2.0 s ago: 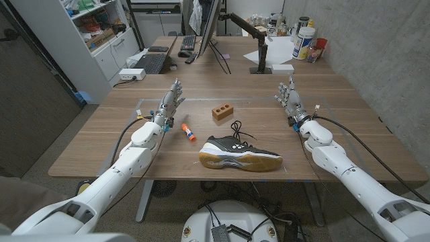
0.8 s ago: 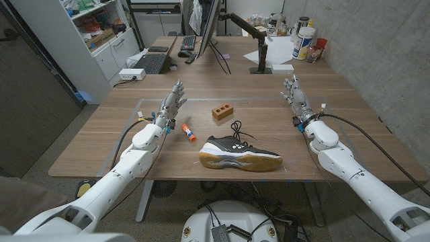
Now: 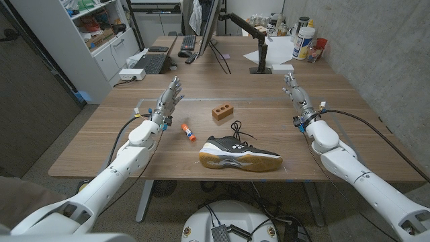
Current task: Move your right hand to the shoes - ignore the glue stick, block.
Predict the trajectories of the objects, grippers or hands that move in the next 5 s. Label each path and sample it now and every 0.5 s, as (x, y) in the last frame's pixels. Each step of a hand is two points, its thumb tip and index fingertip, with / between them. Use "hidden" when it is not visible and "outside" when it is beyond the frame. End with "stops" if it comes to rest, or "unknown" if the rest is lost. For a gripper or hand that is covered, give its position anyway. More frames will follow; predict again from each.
right robot hand: (290, 73)/(286, 75) (286, 73)/(283, 73) (281, 72)/(281, 71) (278, 71)/(278, 69) (275, 73)/(275, 69) (270, 78)/(272, 69) (264, 84)/(266, 71) (260, 90)/(261, 73) (255, 96)/(255, 76) (249, 104)/(249, 81) (246, 110)/(243, 84)

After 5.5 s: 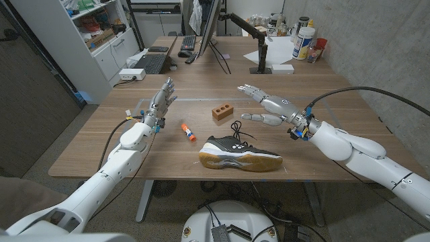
right robot hand: (242, 116)/(238, 87) (239, 124)/(233, 93) (236, 132)/(229, 100) (233, 142)/(222, 109) (229, 149)/(218, 118) (226, 154)/(214, 124) (224, 158)/(213, 128) (224, 159)/(212, 131) (224, 162)/(213, 134) (225, 164)/(213, 136) (225, 166)/(213, 138)

